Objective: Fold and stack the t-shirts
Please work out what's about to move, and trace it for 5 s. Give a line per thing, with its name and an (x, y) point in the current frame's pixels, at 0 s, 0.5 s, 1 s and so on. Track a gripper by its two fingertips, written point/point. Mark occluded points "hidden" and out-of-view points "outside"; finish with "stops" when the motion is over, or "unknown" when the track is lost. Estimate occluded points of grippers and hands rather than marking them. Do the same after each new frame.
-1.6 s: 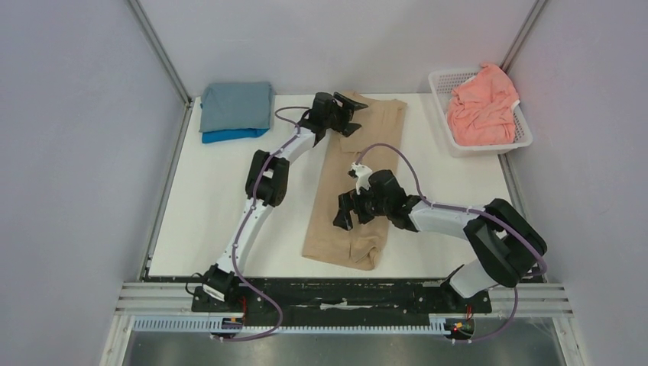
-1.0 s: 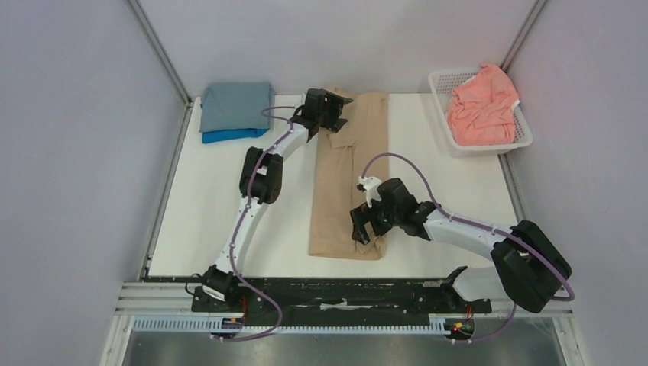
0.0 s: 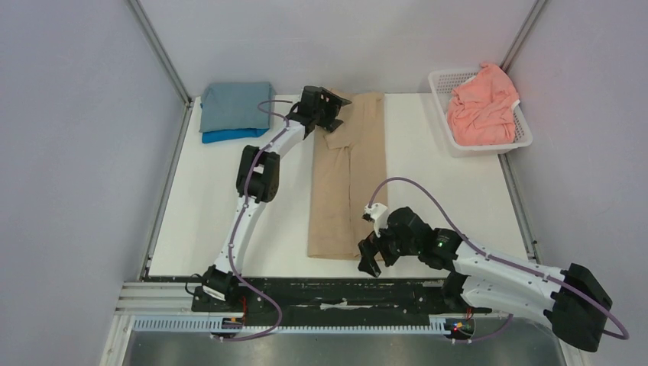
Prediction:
tan t-shirt: (348, 176) (349, 176) (349, 177) (349, 177) (349, 178) (350, 170) (350, 152) (349, 145) stops
robot's left gripper: (342, 121)/(349, 103) (326, 133)/(345, 121) (296, 242)/(318, 239) (307, 251)/(319, 249) (317, 251)/(317, 251) (320, 240)/(321, 239) (320, 188)/(320, 188) (323, 154)/(323, 153) (321, 149)/(325, 148) (302, 152)/(320, 143) (306, 185)/(320, 179)
robot's right gripper: (358, 269)/(375, 249) (363, 239)/(388, 227) (376, 252)/(399, 246) (375, 254)/(388, 251) (377, 258)/(385, 256) (381, 248)/(381, 248) (378, 198)/(379, 198) (376, 161)/(376, 161) (374, 154)/(377, 154) (370, 149)/(394, 152) (372, 183)/(395, 186)

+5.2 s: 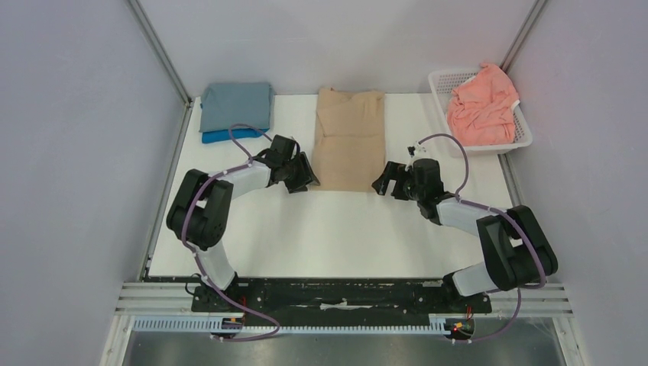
tan t-shirt: (349, 142) (350, 142) (351, 142) (347, 172) (337, 197) (335, 184) (337, 171) (338, 164) stops
robot's left gripper: (308, 188)/(319, 183) (315, 187)/(317, 185) (317, 185)/(317, 185) (310, 215)/(310, 215) (299, 254)/(299, 254) (302, 222)/(302, 222) (295, 168)/(295, 168) (299, 139)/(299, 139) (302, 133)/(303, 133) (295, 134)/(309, 124) (295, 143)/(314, 134)
robot's right gripper: (373, 184)/(395, 187) (375, 188)/(390, 190) (380, 191)/(380, 191) (379, 226)/(379, 226) (369, 263)/(370, 263) (363, 224)/(363, 224) (373, 168)/(373, 168) (374, 140)/(374, 140) (368, 131)/(368, 131) (359, 122)/(382, 123) (362, 155)/(383, 153)

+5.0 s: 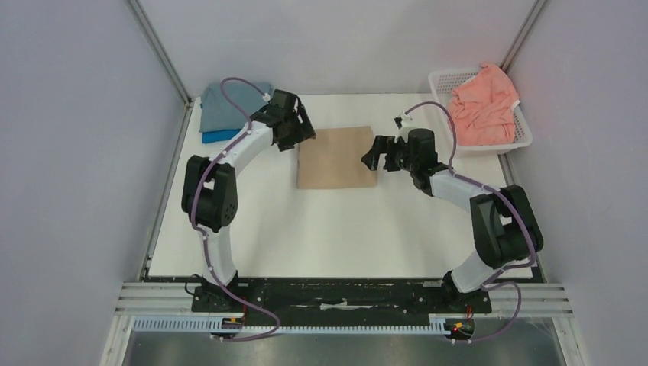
tan t-shirt: (337, 159) (339, 159) (342, 157) (312, 137) (275, 107) (269, 101) (263, 88) (258, 88) (249, 91) (234, 97) (228, 100)
robot's left gripper: (294, 145)/(313, 136) (297, 163)/(312, 158) (315, 156)/(315, 156) (282, 126)/(282, 126) (248, 88)/(248, 88) (247, 80)/(247, 80) (246, 63)/(246, 63) (244, 66)/(244, 66) (231, 74)/(231, 74) (203, 88)/(203, 88) (185, 96)/(205, 90)
robot's right gripper: (363, 158)/(385, 156) (383, 163)/(409, 161) (395, 167)/(423, 167) (405, 167)/(434, 170) (408, 169)/(437, 173) stops

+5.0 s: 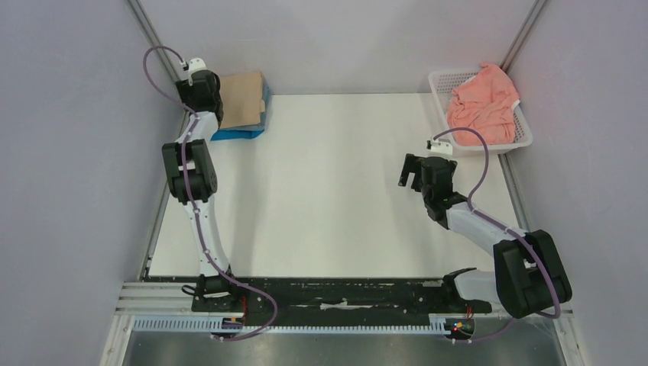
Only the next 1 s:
robot's left gripper: (186, 99)/(205, 93) (233, 106)/(253, 95) (289, 159)/(311, 158)
robot's right gripper: (405, 172)/(433, 176) (402, 181)/(430, 184) (405, 197)/(433, 198)

